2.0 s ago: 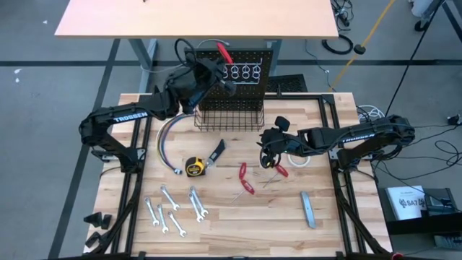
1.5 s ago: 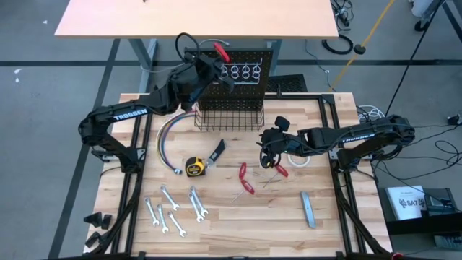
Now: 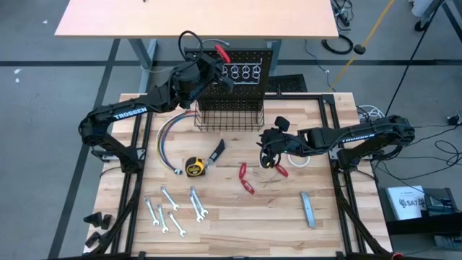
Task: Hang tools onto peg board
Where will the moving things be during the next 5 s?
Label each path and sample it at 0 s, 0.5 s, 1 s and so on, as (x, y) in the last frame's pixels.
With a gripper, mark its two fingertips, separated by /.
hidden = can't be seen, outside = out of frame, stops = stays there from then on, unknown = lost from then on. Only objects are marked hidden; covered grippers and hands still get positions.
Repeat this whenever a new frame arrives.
red T-handle hex key: (222, 56) (222, 57) (222, 58) (222, 62) (223, 66) (225, 71) stops
robot's left gripper: (223, 58)/(224, 58) (223, 58)/(224, 58) (219, 56)/(227, 60) (215, 57)/(223, 63) (218, 64)/(225, 71) (216, 65)/(223, 71) (208, 57)/(216, 63) (207, 65)/(213, 73) (204, 125)/(206, 135) (215, 155)/(214, 164) (219, 156)/(218, 165)
robot's right gripper: (257, 142)/(259, 136) (257, 142)/(259, 136) (257, 142)/(259, 136) (257, 142)/(259, 136) (257, 142)/(259, 136) (256, 142)/(259, 136) (257, 142)/(259, 136) (257, 142)/(259, 136) (254, 142)/(257, 136) (256, 165)/(259, 161) (269, 177)/(274, 176)

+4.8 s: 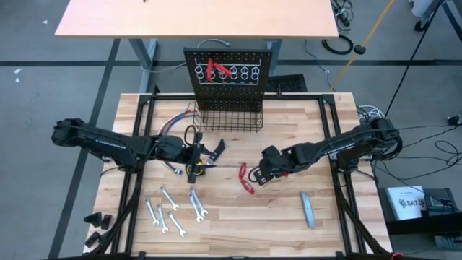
red T-handle hex key: (279, 173) hidden hidden hidden hidden (272, 172) (260, 154) (236, 154) (229, 158) stops
robot's left gripper: (219, 156)/(218, 165) (218, 158)/(217, 166) (219, 158)/(217, 166) (219, 158)/(217, 166) (219, 158)/(217, 166) (219, 157)/(217, 166) (221, 161)/(219, 170) (235, 162)/(233, 171) (236, 154)/(234, 164) (234, 155)/(233, 163) (234, 159)/(234, 160)
robot's right gripper: (263, 175)/(268, 172) (270, 175)/(276, 175) (274, 178)/(280, 178) (271, 178)/(277, 179) (271, 179)/(276, 179) (273, 179)/(273, 179) (263, 162)/(263, 162) (236, 157)/(236, 157) stops

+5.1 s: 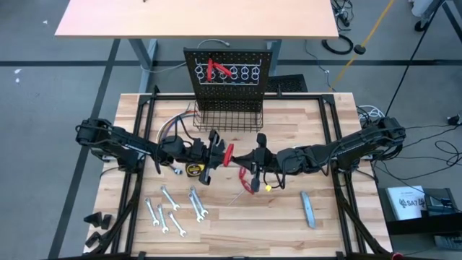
red T-handle hex key: (229, 156) (231, 152) (233, 126) (235, 95) (236, 63) (236, 58) (236, 59) (235, 60) (236, 63) (237, 66) (237, 69)
robot's left gripper: (234, 159)/(234, 160) (235, 156)/(235, 156) (239, 120)/(239, 120) (240, 93)/(240, 93) (238, 62)/(238, 62) (237, 57)/(237, 57) (235, 59)/(235, 59) (234, 59)/(234, 59) (234, 62)/(235, 62) (231, 60)/(237, 63) (230, 64)/(237, 69)
robot's right gripper: (233, 158)/(233, 158) (235, 157)/(237, 150) (264, 141)/(269, 134) (268, 141)/(271, 134) (265, 143)/(267, 136) stops

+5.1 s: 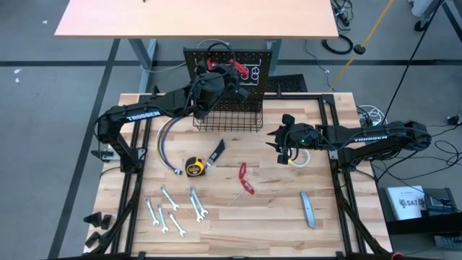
red T-handle hex key: (248, 172) (248, 172) (248, 172) (248, 172) (248, 172) (248, 172) (248, 169) (252, 166) (260, 164) (260, 163) (256, 163)
robot's left gripper: (229, 65)/(236, 69) (227, 69)/(234, 74) (220, 105)/(226, 111) (200, 133)/(204, 139) (216, 162)/(216, 170) (220, 167)/(221, 174) (226, 157)/(227, 164) (232, 155)/(233, 162) (237, 156)/(238, 164) (254, 156)/(254, 164) (260, 159)/(260, 168)
robot's right gripper: (266, 142)/(267, 135) (266, 142)/(267, 135) (265, 142)/(267, 135) (258, 156)/(261, 151) (253, 173)/(255, 167) (254, 175)/(256, 172) (255, 173)/(255, 172) (257, 166)/(257, 166) (268, 165)/(268, 165) (266, 165)/(266, 165) (263, 166)/(263, 166)

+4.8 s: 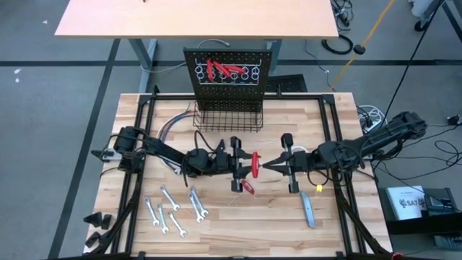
red T-handle hex key: (257, 165) (255, 162) (253, 160) (252, 160) (250, 145) (252, 83) (244, 59) stops
robot's left gripper: (260, 157)/(261, 165) (259, 159)/(259, 167) (259, 157)/(260, 166) (261, 161)/(261, 161) (257, 143)/(257, 143) (255, 80)/(255, 80) (245, 57)/(245, 57) (247, 60)/(247, 60) stops
robot's right gripper: (263, 166)/(263, 166) (262, 164)/(262, 164) (261, 162)/(261, 162) (260, 162)/(260, 162) (269, 152)/(270, 147) (275, 148)/(277, 143) (275, 144)/(277, 139) stops

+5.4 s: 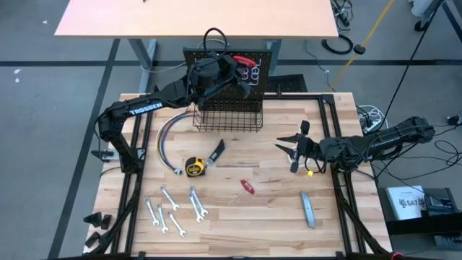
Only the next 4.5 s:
red T-handle hex key: (244, 64) (243, 67) (245, 71) stops
robot's left gripper: (244, 63)/(247, 65) (241, 66)/(244, 68) (242, 71)/(244, 73) (240, 69)/(242, 71) (236, 76)/(238, 79) (225, 145)/(225, 149) (234, 186)/(234, 189) (241, 194)/(241, 197) (242, 195)/(243, 197) (241, 193)/(241, 193)
robot's right gripper: (275, 144)/(277, 139) (275, 144)/(277, 139) (275, 144)/(277, 139) (275, 144)/(277, 139) (275, 145)/(277, 140) (272, 152)/(273, 147) (266, 157)/(267, 153) (271, 166)/(272, 163) stops

